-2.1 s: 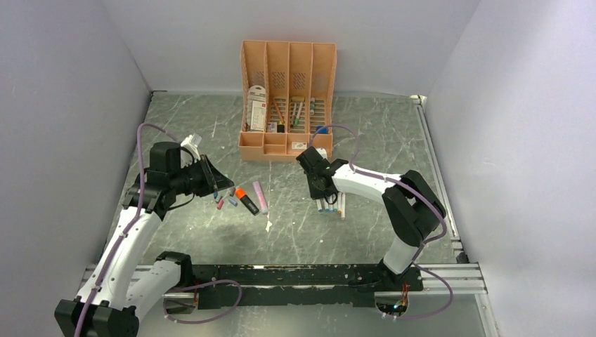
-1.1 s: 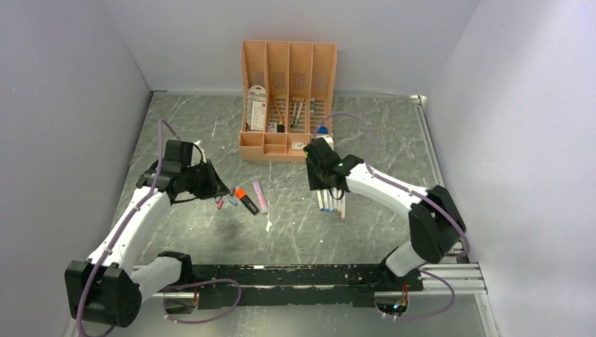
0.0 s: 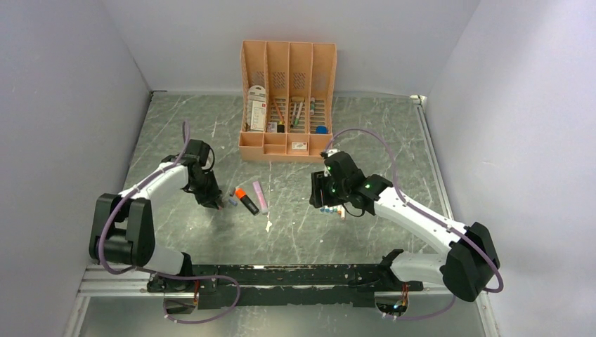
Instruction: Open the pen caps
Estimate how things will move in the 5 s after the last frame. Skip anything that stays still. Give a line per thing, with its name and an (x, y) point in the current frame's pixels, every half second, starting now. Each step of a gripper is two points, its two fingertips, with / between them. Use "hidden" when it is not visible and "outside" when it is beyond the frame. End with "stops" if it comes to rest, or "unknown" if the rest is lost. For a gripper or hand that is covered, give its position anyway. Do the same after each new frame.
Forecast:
robot's left gripper: (220, 207)/(223, 206) (221, 211)/(223, 210) (218, 211)/(226, 207) (215, 190)/(236, 179) (220, 177)/(241, 167) (222, 170)/(242, 165) (225, 174)/(244, 169) (224, 176)/(243, 170) (220, 178)/(240, 173) stops
robot's right gripper: (311, 201)/(325, 198) (308, 205)/(322, 201) (309, 207)/(322, 203) (308, 210)/(325, 204) (302, 209)/(326, 204) (292, 206)/(316, 203) (281, 195)/(303, 193) (279, 190)/(294, 188) (259, 197)/(270, 193) (259, 201)/(271, 196) (262, 201)/(267, 200)

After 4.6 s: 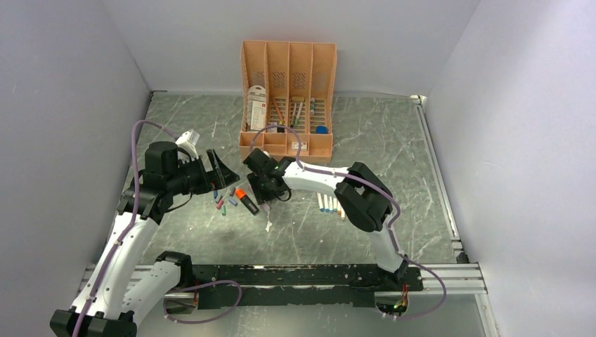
pink highlighter body: (262, 200) (264, 198) (286, 204) (280, 197) (277, 196) (277, 199) (279, 200) (279, 200) (281, 195) (283, 191) (283, 206)
pink highlighter cap: hidden (256, 187) (279, 191) (274, 183) (271, 182) (272, 186) (273, 184) (275, 183) (276, 179) (277, 174) (264, 147)
robot's left gripper: (218, 181)/(238, 177) (218, 182)/(238, 177) (229, 189)/(246, 183) (246, 192)/(256, 182) (260, 196)/(272, 186) (265, 187)/(273, 180) (273, 186)/(274, 185) (274, 186)/(276, 185) (279, 177)/(279, 177) stops
robot's right gripper: (260, 202)/(270, 198) (263, 202)/(267, 200) (286, 207)/(291, 205) (279, 197)/(283, 196) (274, 198)/(278, 197) (275, 201)/(279, 200) (276, 202)/(280, 201) (281, 193)/(292, 192) (283, 198)/(288, 198) (281, 193)/(283, 193) (275, 197)/(276, 197)

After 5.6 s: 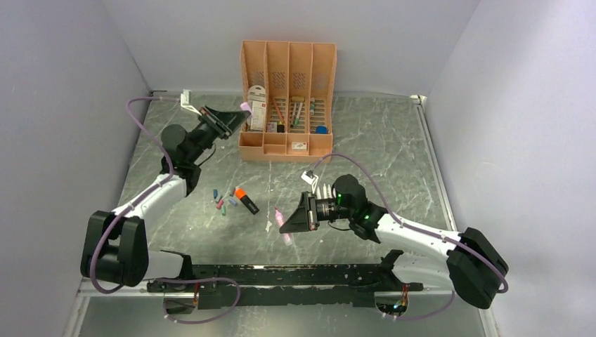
pink highlighter body: (283, 226) (292, 204) (308, 196) stops
pink highlighter cap: (246, 109) (244, 144) (241, 171) (240, 177) (240, 178) (240, 181) (240, 180) (239, 184) (237, 190) (233, 194) (227, 198)
robot's left gripper: (250, 113)/(250, 113) (246, 144)/(248, 143) (240, 178)/(241, 177) (240, 180)/(241, 179) (240, 181)/(241, 180) (240, 182)/(241, 182) (240, 182)/(242, 182) (238, 186)/(240, 185) (238, 190)/(240, 188) (236, 190)/(239, 188) (231, 192)/(234, 191)
robot's right gripper: (280, 230)/(281, 229) (285, 207)/(288, 206) (310, 196)/(313, 195) (314, 197)/(317, 196) (311, 193)/(318, 192) (308, 185)/(319, 183) (302, 200)/(327, 197) (298, 206)/(320, 203) (297, 209)/(319, 204) stops

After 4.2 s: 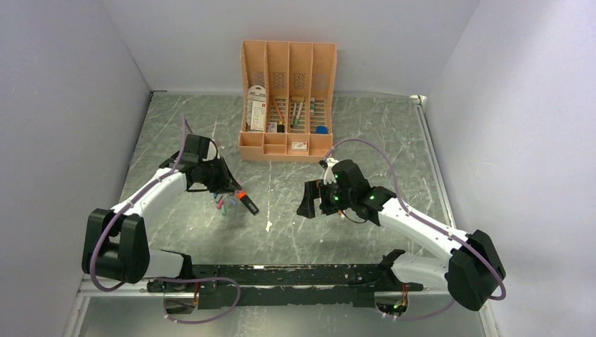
pink highlighter cap: (237, 193) (230, 196) (224, 199) (212, 201) (192, 202) stops
black highlighter with orange cap: (247, 201) (247, 201) (247, 201) (247, 201) (247, 201) (247, 201) (247, 201) (247, 201) (247, 201) (248, 199) (270, 201)
robot's left gripper: (237, 189)/(240, 188) (235, 190)/(238, 189) (226, 198)/(230, 196) (212, 195)/(217, 193) (207, 200)/(215, 198) (204, 192)/(226, 186) (202, 177)/(227, 171) (198, 178)/(222, 173) (193, 180)/(217, 175) (194, 180)/(218, 175) (210, 178)/(231, 172)
robot's right gripper: (298, 211)/(319, 206) (299, 212)/(320, 206) (298, 209)/(320, 203) (295, 209)/(316, 204) (295, 210)/(316, 205) (294, 212)/(315, 207) (275, 212)/(296, 204) (260, 204)/(273, 197) (249, 208)/(260, 200) (250, 203)/(253, 201) (273, 206)/(277, 204)

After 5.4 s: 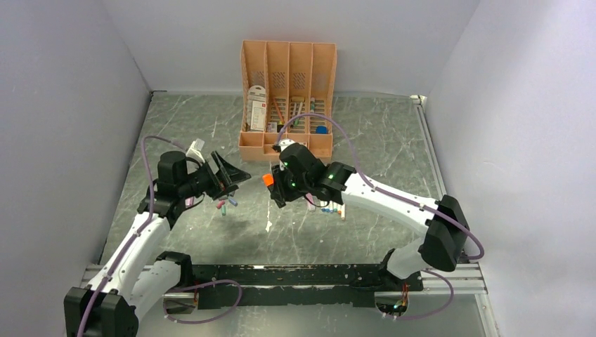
black highlighter with orange cap: (274, 191) (270, 192) (271, 193) (270, 193) (270, 194) (270, 196) (275, 195) (276, 195) (277, 196) (279, 196) (274, 176)
robot's left gripper: (237, 186)/(249, 175) (250, 180)/(259, 171) (259, 184)/(269, 175) (265, 185)/(271, 179) (269, 181)/(270, 180) (270, 183)/(271, 182) (275, 181)/(276, 180) (278, 182)/(278, 182) (278, 182)/(278, 182) (278, 182)/(279, 182) (286, 175)/(286, 175)

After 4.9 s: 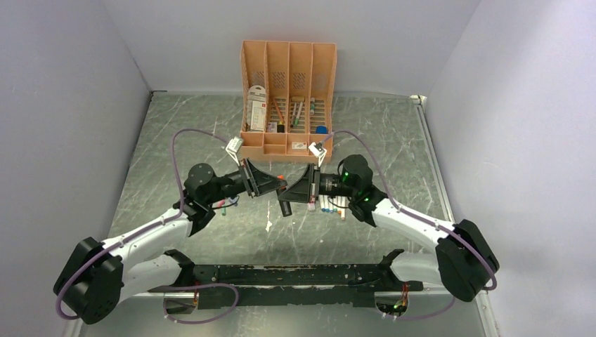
black highlighter with orange cap: (284, 196) (246, 119) (246, 134) (246, 163) (247, 173) (249, 182) (251, 181) (266, 183) (275, 185) (277, 185) (276, 190)
robot's left gripper: (284, 179)/(285, 179) (241, 107)/(242, 106) (242, 120)/(243, 120) (244, 150)/(244, 149) (246, 165)/(246, 165) (248, 168)/(249, 168) (251, 168)/(252, 167) (268, 171)/(269, 170) (278, 173)/(280, 173) (280, 173)/(281, 173) (278, 178)/(279, 178)
robot's right gripper: (279, 198)/(279, 198) (294, 231)/(294, 231) (292, 232)/(292, 232) (283, 220)/(285, 220) (280, 208)/(285, 208) (289, 196)/(295, 198) (298, 192)/(302, 197) (302, 198)/(307, 202) (306, 204)/(310, 208) (307, 205)/(312, 209) (306, 198)/(311, 202)

